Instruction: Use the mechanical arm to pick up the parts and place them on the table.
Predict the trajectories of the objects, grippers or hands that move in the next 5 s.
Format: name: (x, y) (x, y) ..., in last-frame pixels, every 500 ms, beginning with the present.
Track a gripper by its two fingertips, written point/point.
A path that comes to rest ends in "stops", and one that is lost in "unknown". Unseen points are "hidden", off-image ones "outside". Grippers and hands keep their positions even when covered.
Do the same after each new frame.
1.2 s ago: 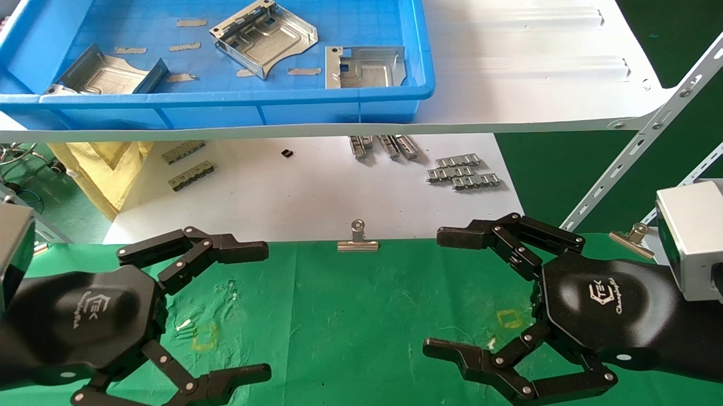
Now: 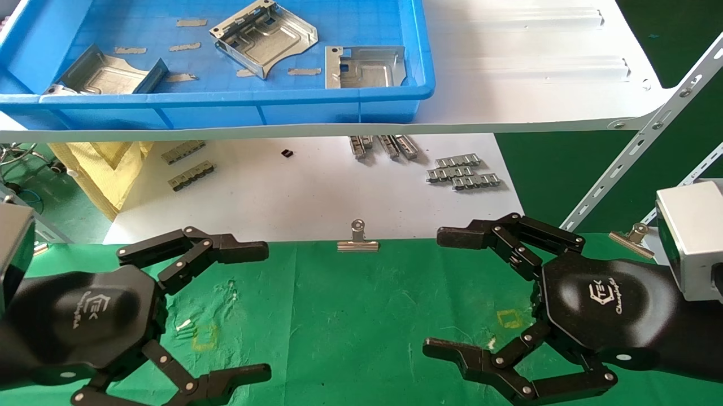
robot's left gripper: (267, 357)/(264, 257) (267, 357)/(264, 257) (267, 357)/(264, 257) (267, 357)/(264, 257) (267, 357)/(264, 257) (267, 354)/(264, 254) (274, 143)/(250, 75) outside (274, 24)/outside (267, 29)/(237, 6) (258, 17)/(243, 5)
robot's right gripper: (431, 348)/(437, 236) (431, 348)/(437, 236) (427, 341)/(433, 240) (417, 320)/(422, 253) (412, 296)/(414, 273) (412, 287)/(412, 281) (412, 287)/(412, 281) (412, 287)/(412, 281) (412, 289)/(413, 279) (413, 303)/(416, 266) (422, 332)/(427, 246)

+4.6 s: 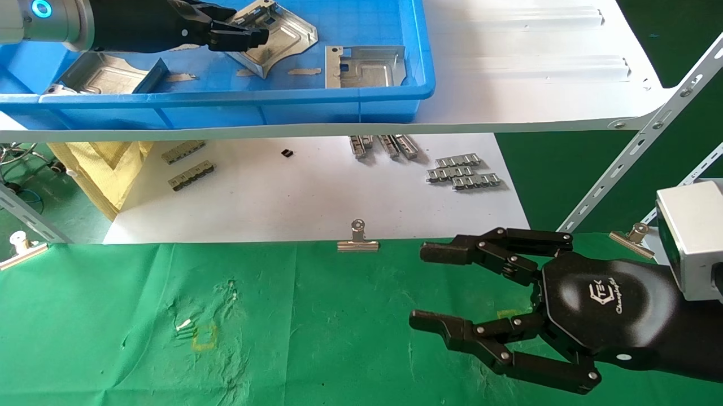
stamped silver metal bracket: (264, 38) (270, 41) (284, 22) (252, 83) (216, 252) (202, 309) (196, 329) (200, 332) stops
robot's left gripper: (265, 28)/(238, 7) (257, 10)/(246, 1) outside (226, 31)/(222, 19) (214, 222)/(214, 211) (204, 295)/(206, 287) (203, 300)/(205, 292) (207, 283)/(209, 267) (216, 257)/(211, 218) (221, 269)/(214, 213) (243, 280)/(235, 217)
robot's right gripper: (414, 309)/(418, 262) (424, 335)/(430, 243) (431, 347)/(436, 237) stops

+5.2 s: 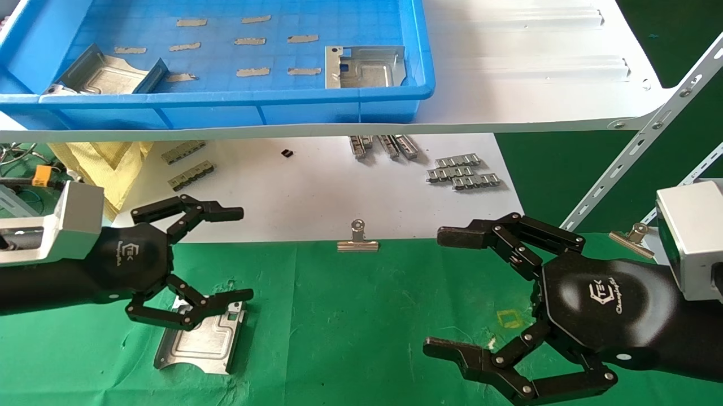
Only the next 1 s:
robot's left gripper: (250, 285)/(242, 219) (262, 303)/(255, 228) (266, 338)/(262, 246)

